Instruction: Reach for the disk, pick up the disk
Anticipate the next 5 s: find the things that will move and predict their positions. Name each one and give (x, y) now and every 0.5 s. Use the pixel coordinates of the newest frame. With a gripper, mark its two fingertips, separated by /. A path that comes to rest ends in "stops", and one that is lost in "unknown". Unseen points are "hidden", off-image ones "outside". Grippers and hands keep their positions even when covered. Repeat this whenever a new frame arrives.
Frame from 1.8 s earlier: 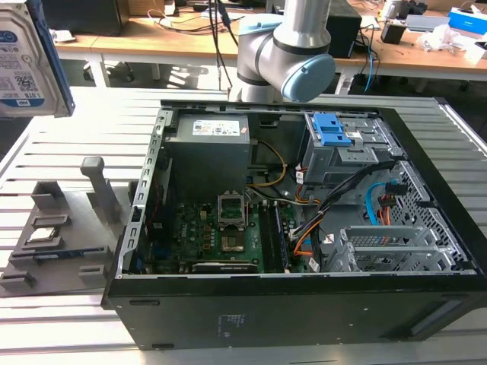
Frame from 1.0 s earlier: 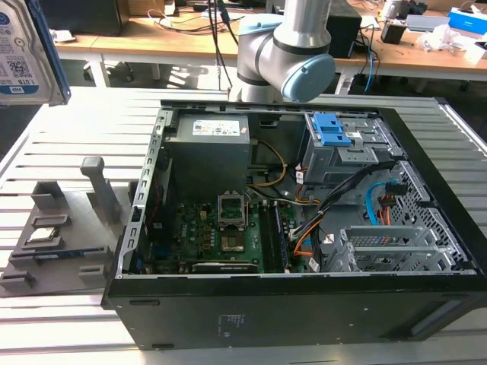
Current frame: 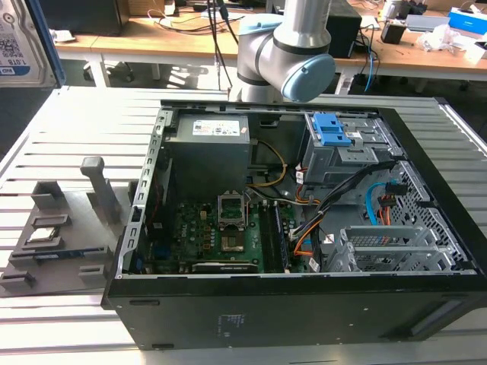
hard disk in blue caddy: (5, 30) (4, 23) (3, 15) (3, 10) (2, 6) (2, 3) hidden hidden hidden hidden hidden

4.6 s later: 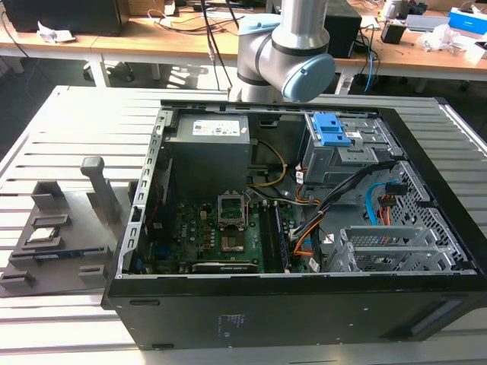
hard disk in blue caddy: hidden hidden hidden hidden (2, 2) (2, 3) (3, 5) (3, 6) (4, 8) (6, 11) (11, 16)

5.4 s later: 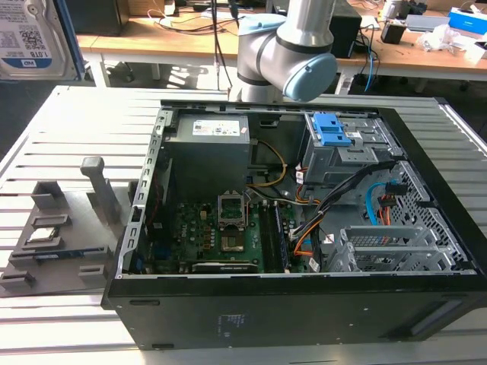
hard disk in blue caddy: (16, 19) (28, 29) (43, 38) (59, 45) (78, 47) (99, 48) (121, 49) (143, 50) (173, 51) (194, 52) (212, 53)
gripper: outside outside (9, 2)/outside (29, 8)/(20, 17) (50, 11)/(42, 19) (81, 13)/(76, 21) (103, 14)/(98, 23) (122, 15)/(119, 24) (151, 17)/(149, 25) (176, 18)/(175, 26) (193, 19)/(193, 27)

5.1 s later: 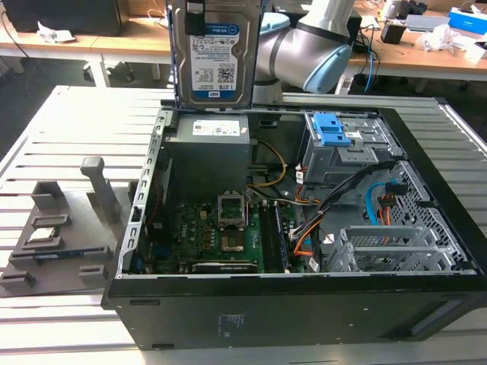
hard disk in blue caddy: (215, 53) (237, 54) (249, 54) (264, 55) (283, 56) (300, 57) (313, 57) (317, 57) (321, 62) (323, 68) (325, 73)
gripper: (195, 19)/(196, 27) (216, 20)/(218, 29) (231, 21)/(233, 29) (247, 22)/(250, 30) (265, 23)/(269, 31) (282, 24)/(287, 32) (298, 25)/(304, 33) (302, 25)/(308, 33) (304, 29)/(310, 38) (307, 35)/(313, 44) (308, 38)/(315, 48)

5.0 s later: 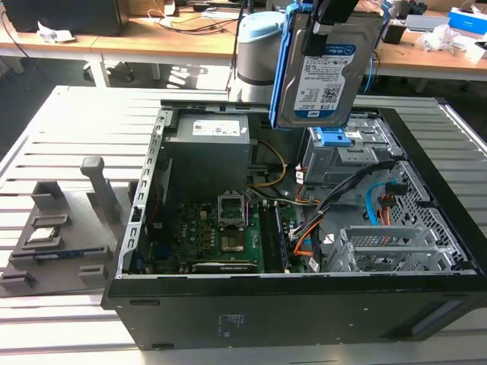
hard disk in blue caddy: (325, 73) (326, 75) (328, 78) (329, 81) (331, 86) (332, 90) (334, 93) (336, 97) (338, 102) (340, 108) (343, 114)
gripper: (308, 38)/(315, 48) (309, 41)/(315, 51) (310, 43)/(316, 53) (311, 46)/(317, 56) (312, 50)/(319, 61) (313, 53)/(321, 65) (315, 56)/(322, 68) (316, 59)/(323, 71) (317, 64)/(325, 76) (319, 67)/(327, 80) (321, 74)/(330, 87)

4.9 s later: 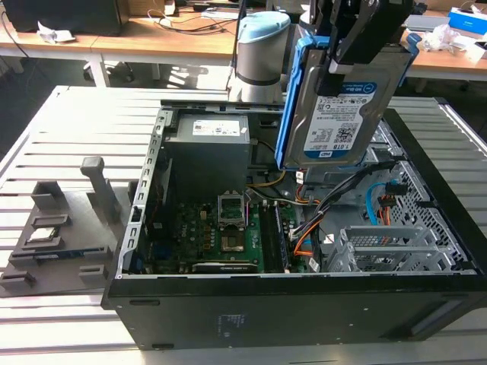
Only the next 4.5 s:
hard disk in blue caddy: (342, 113) (345, 118) (348, 126) (352, 136) (358, 150) (364, 166) (369, 182) (367, 180) (377, 181) (394, 185)
gripper: (321, 72)/(329, 86) (323, 77)/(331, 91) (326, 84)/(335, 99) (330, 94)/(340, 111) (335, 106)/(345, 124) (340, 119)/(351, 139) (344, 137)/(356, 159) (342, 133)/(352, 156) (351, 139)/(361, 162) (374, 142)/(384, 165)

